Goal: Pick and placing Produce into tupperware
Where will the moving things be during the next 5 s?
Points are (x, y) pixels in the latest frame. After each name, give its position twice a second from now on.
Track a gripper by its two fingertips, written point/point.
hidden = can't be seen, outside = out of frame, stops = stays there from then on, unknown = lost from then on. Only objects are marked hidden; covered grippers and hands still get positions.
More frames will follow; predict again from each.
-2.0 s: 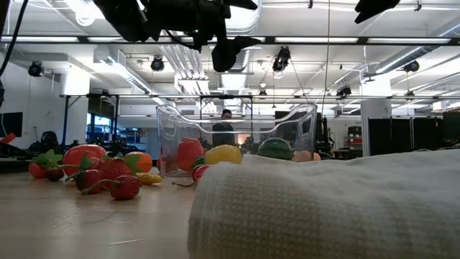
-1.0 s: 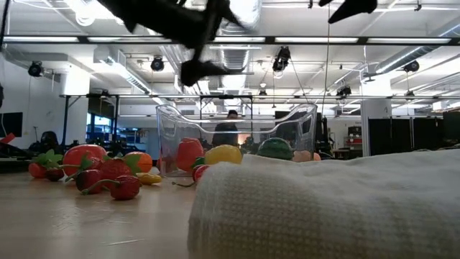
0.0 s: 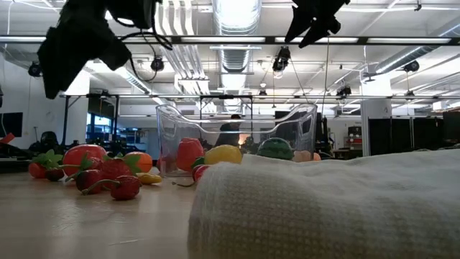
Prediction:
robot's left gripper: (51, 98)/(63, 93) outside outside outside outside outside outside outside outside outside outside
robot's right gripper: (285, 42)/(298, 48) (288, 49)/(301, 52) stops

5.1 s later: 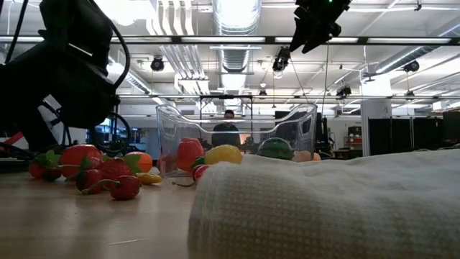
clear plastic container: (236, 141) (236, 141) (236, 141) (236, 141) (236, 141) (241, 141) (257, 141) stops
red toy pepper: (190, 155) (190, 155) (190, 155) (190, 155) (190, 155) (193, 155) (206, 154) stops
yellow toy lemon: (224, 158) (224, 158) (224, 158) (224, 158) (224, 158) (228, 158) (246, 158) stops
green toy watermelon: (275, 153) (275, 153) (275, 153) (275, 153) (275, 153) (277, 153) (287, 153) (300, 153) (297, 153) (288, 153) (287, 153)
red toy tomato: (82, 161) (77, 161) (72, 162) (68, 162) (69, 162) (77, 162) stops
leafy toy strawberry: (43, 166) (41, 166) (38, 166) (35, 166) (30, 167) stops
small dark red fruit: (52, 174) (48, 174) (45, 175) stops
robot's left gripper: outside outside outside outside outside (3, 157)/outside (129, 98)/(130, 99) (228, 93)/(231, 92) (234, 100)/(243, 97) (164, 104)/(179, 103) (165, 99)/(181, 97)
robot's right gripper: (290, 51)/(302, 53) (290, 51)/(302, 53) (290, 51)/(303, 54) (292, 53)/(304, 55) (292, 53)/(304, 55) (292, 53)/(304, 55) (293, 56)/(305, 59) (297, 64)/(310, 66) (302, 67)/(315, 68) (281, 48)/(295, 51) (283, 49)/(297, 51)

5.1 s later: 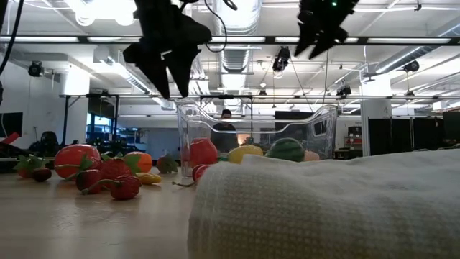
green toy watermelon: (287, 153) (295, 153) (297, 153) (292, 153) (292, 153) (293, 153) (295, 153) (296, 153) (293, 153) (289, 153) (287, 152)
robot's left gripper: (170, 97)/(186, 95) (200, 85)/(215, 80) (198, 87)/(213, 83) (199, 85)/(213, 81) (197, 85)/(209, 80) (191, 89)/(203, 84) (191, 89)/(204, 84) (188, 93)/(200, 89) (207, 85)/(223, 74) (210, 77)/(229, 59) (180, 113)/(196, 105)
robot's right gripper: (294, 56)/(308, 59) (364, 55)/(364, 73) (437, 45)/(415, 88) (393, 52)/(400, 95) outside/(346, 10) (425, 7)/(379, 54) (434, 96)/(408, 118) (440, 121)/(419, 138) (403, 94)/(387, 118) (426, 82)/(405, 115) (419, 131)/(407, 139)

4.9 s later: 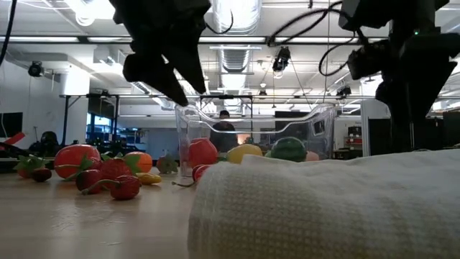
clear plastic container: (255, 141) (252, 140) (252, 140) (252, 140) (252, 140) (252, 140) (252, 140) (252, 140) (252, 140) (269, 139) (287, 139)
red toy pepper: (203, 154) (200, 154) (200, 154) (200, 154) (200, 154) (200, 154) (200, 154) (200, 154) (200, 154) (212, 154) (225, 153)
yellow toy lemon: (245, 158) (231, 158) (230, 158) (230, 158) (230, 158) (230, 158) (230, 158) (228, 158) (226, 158) (240, 158) (255, 157)
green toy watermelon: (289, 153) (280, 151) (272, 150) (279, 152) (304, 153) (300, 153) (289, 153) (289, 153) (295, 153) (312, 152) (329, 152)
red toy apple: hidden hidden hidden hidden hidden hidden (290, 64) (279, 99) (260, 158) (279, 158) (298, 158)
robot's left gripper: (183, 110)/(200, 100) (189, 95)/(203, 83) (214, 45)/(228, 23) (223, 9)/outside (223, 8)/outside (198, 36)/(213, 8) (151, 46)/(169, 16) (124, 80)/(147, 69) (127, 111)/(148, 110) (182, 119)/(202, 111) (165, 100)/(170, 77)
robot's right gripper: (416, 123)/(400, 133) (442, 152)/(428, 153) (439, 164)/(422, 158) (446, 181)/(420, 171) (443, 178)/(426, 171) (418, 110)/(412, 118) (304, 50)/(308, 65) (268, 53)/(275, 73) (279, 22)/(290, 45) (282, 16)/(295, 39) (301, 35)/(311, 52)

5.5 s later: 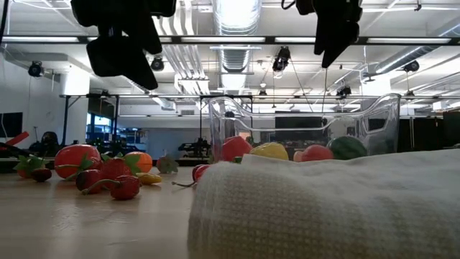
green toy watermelon: (346, 152) (334, 152) (325, 152) (333, 152) (343, 152) (344, 152) (336, 152) (326, 152) (326, 152) (331, 152) (340, 152)
red toy cherry: (124, 188) (124, 188) (124, 188) (125, 188) (126, 188) (130, 186) (144, 157) (201, 54) (247, 70) hidden hidden
robot's left gripper: (156, 85)/(160, 53) (144, 82)/(134, 50) (147, 123)/(120, 97) (144, 171)/(117, 167) (145, 182)/(121, 186) (137, 189)/(126, 192) (138, 175)/(134, 175) (213, 52)/(213, 51) (251, 84)/(256, 78) (253, 74)/(264, 54) (245, 71)/(256, 51)
robot's right gripper: (317, 54)/(324, 67) (336, 61)/(339, 75) (344, 64)/(348, 78) (354, 76)/(359, 88) (359, 83)/(364, 93) (359, 82)/(363, 92) (358, 82)/(363, 92) (347, 71)/(354, 85) (345, 48)/(358, 66) (336, 71)/(357, 80) (317, 120)/(333, 117)

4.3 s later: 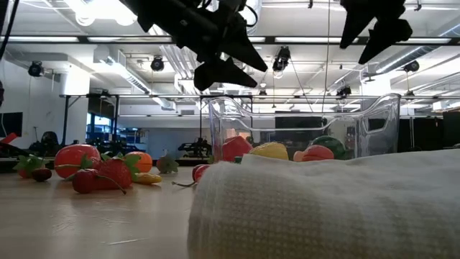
green toy watermelon: (327, 152) (337, 152) (344, 152) (338, 152) (332, 152) (330, 152) (334, 152) (338, 152) (341, 152) stops
pale orange toy fruit: (305, 160) (305, 160) (305, 160) (309, 160) (309, 160) (310, 159) (312, 155) (314, 152) (313, 151) (308, 155) (305, 158)
robot's left gripper: (255, 83)/(264, 69) (251, 62)/(262, 40) (232, 86)/(243, 68) (212, 89)/(221, 75) (204, 92)/(213, 79) (202, 95)/(211, 82) (202, 95)/(211, 82) (202, 95)/(211, 82) (202, 95)/(211, 82) (206, 91)/(216, 77) (144, 107)/(158, 102)
robot's right gripper: (342, 50)/(359, 64) (325, 104)/(341, 103) (297, 132)/(314, 132) (295, 156)/(314, 155) (294, 158)/(312, 157) (298, 163)/(315, 162) (299, 165)/(316, 163) (302, 165)/(315, 164) (293, 122)/(305, 127) (304, 46)/(309, 69) (303, 40)/(314, 57)

